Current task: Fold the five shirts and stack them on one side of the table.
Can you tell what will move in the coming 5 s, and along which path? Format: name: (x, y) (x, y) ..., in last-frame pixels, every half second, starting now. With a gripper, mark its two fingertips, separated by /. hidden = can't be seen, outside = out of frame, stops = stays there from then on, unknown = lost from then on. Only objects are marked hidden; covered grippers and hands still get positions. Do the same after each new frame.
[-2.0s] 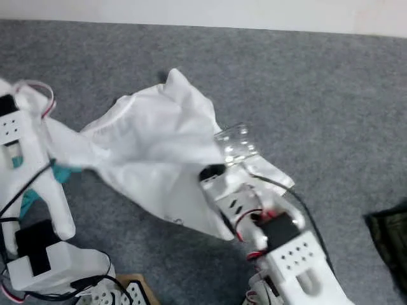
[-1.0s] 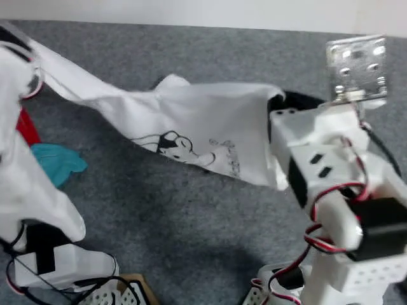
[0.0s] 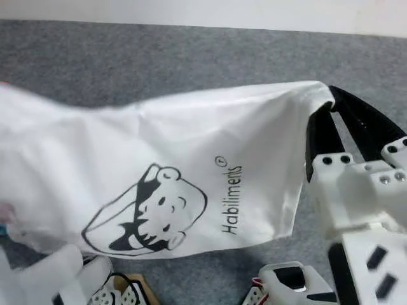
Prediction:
white printed T-shirt: (145, 169) (151, 126) (162, 130) (168, 135) (170, 143) (173, 152) (170, 157) (168, 163) (170, 166) stops
left gripper: outside (3, 8)/(0, 9) (46, 25)/(38, 22) (64, 45)/(54, 41) (82, 67)/(74, 64) (100, 88)/(95, 87) (98, 126)/(92, 126) (97, 161)/(91, 161) (99, 184)/(94, 184) (104, 201)/(98, 198) (104, 212)/(99, 209)
right gripper: (327, 104)/(331, 88) (289, 78)/(296, 74) (276, 64)/(282, 61) (270, 63)/(276, 59) (262, 78)/(268, 75) (254, 93)/(259, 91) (252, 135)/(258, 134) (259, 165)/(265, 163) (270, 174)/(275, 172) (268, 180)/(274, 179) (268, 182)/(275, 180)

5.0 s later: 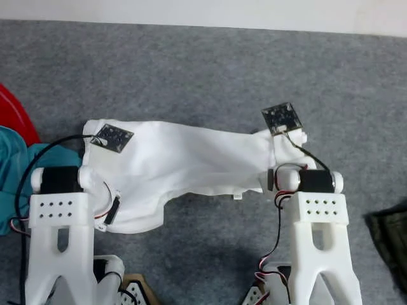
white printed T-shirt: (170, 168) (170, 168) (170, 168) (170, 168) (171, 168) (172, 168) (179, 163) stops
left gripper: (104, 212)/(99, 209) (109, 220)/(92, 212) (108, 204)/(90, 195) (110, 192)/(94, 189) (117, 181)/(103, 180) (117, 177)/(111, 177) (121, 176)/(115, 176) (121, 174)/(111, 174) (114, 186)/(97, 186) (118, 206)/(97, 207) (121, 213)/(101, 213)
right gripper: (268, 182)/(275, 180) (266, 184)/(282, 178) (258, 183)/(277, 177) (251, 182)/(271, 175) (259, 151)/(277, 146) (258, 132)/(268, 130) (271, 117)/(277, 117) (264, 115)/(282, 114) (215, 177)/(233, 167) (211, 189)/(228, 181) (214, 189)/(225, 183)

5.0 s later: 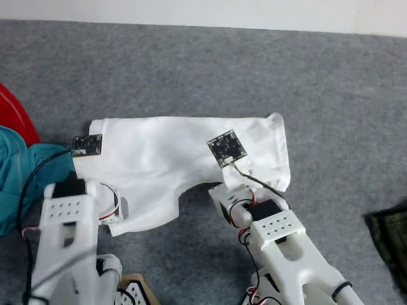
left gripper: (121, 213)/(101, 213) (121, 212)/(109, 212) (120, 209)/(110, 208) (125, 215)/(106, 211) (126, 214)/(110, 210) (125, 209)/(118, 206) (128, 195)/(123, 194) (127, 175)/(122, 174) (125, 152)/(119, 154) (131, 137)/(122, 140) (127, 128)/(110, 138)
right gripper: (214, 189)/(225, 183) (214, 187)/(220, 183) (214, 188)/(221, 184) (214, 185)/(220, 181) (214, 184)/(219, 180) (214, 184)/(219, 180) (214, 184)/(219, 180) (214, 184)/(219, 181) (214, 184)/(219, 181) (214, 184)/(219, 181) (207, 185)/(213, 182)

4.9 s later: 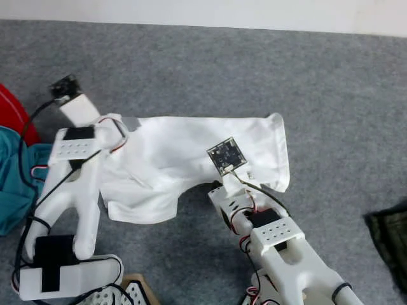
white printed T-shirt: (181, 161) (181, 161) (181, 161) (181, 161) (181, 161) (181, 161) (181, 161) (181, 161) (181, 160) (182, 159) (186, 155)
left gripper: (134, 126)/(114, 137) (103, 136)/(97, 142) (103, 140)/(98, 145) (104, 141)/(99, 146) (104, 140)/(99, 146) (110, 170)/(97, 173) (118, 199)/(100, 199) (124, 208)/(106, 207) (125, 206)/(114, 205) (128, 198)/(121, 198) (134, 169)/(127, 169)
right gripper: (214, 184)/(219, 181) (181, 189)/(188, 185) (156, 195)/(162, 191) (151, 180)/(157, 175) (160, 149)/(166, 145) (167, 167)/(176, 161) (170, 174)/(180, 167) stops

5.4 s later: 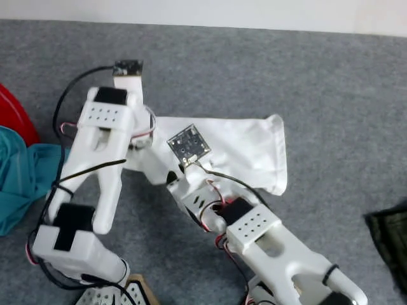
left gripper: (139, 146)/(132, 146) (136, 145)/(128, 146) (142, 132)/(111, 146) (141, 133)/(109, 147) (139, 136)/(106, 148) (143, 139)/(110, 147) (152, 146)/(119, 152) (153, 156)/(118, 161) (153, 156)/(118, 161) (153, 156)/(118, 161) (150, 147)/(115, 153)
right gripper: (170, 173)/(181, 166) (165, 189)/(173, 184) (153, 181)/(160, 177) (163, 160)/(170, 155) (170, 146)/(178, 142) (188, 142)/(198, 139) (231, 136)/(245, 136) (258, 133)/(278, 136) (265, 135)/(282, 139) (259, 137)/(270, 139) (256, 139)/(263, 139)

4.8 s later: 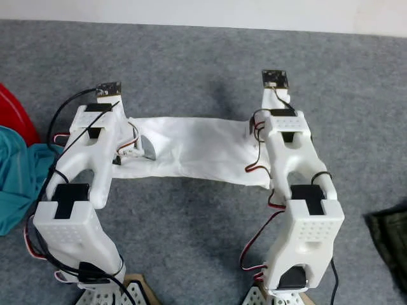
white printed T-shirt: (188, 149) (188, 149) (182, 147) (160, 143) (142, 145) (135, 154) (134, 158) (135, 158) (140, 155) (141, 153) (141, 151)
left gripper: (153, 156)/(118, 161) (146, 134)/(111, 140) (91, 137)/(60, 154) (83, 155)/(59, 169) (78, 165)/(60, 178) (77, 165)/(61, 178) (79, 162)/(65, 175) (88, 151)/(72, 167) (98, 131)/(83, 146) (104, 122)/(89, 137) (107, 117)/(93, 132)
right gripper: (256, 139)/(263, 139) (256, 139)/(263, 139) (252, 118)/(258, 117) (186, 116)/(192, 113) (131, 127)/(136, 124) (103, 152)/(109, 145) (118, 156)/(128, 144) (173, 147)/(189, 134) (180, 173)/(189, 166) (167, 163)/(175, 158) (151, 143)/(160, 138)

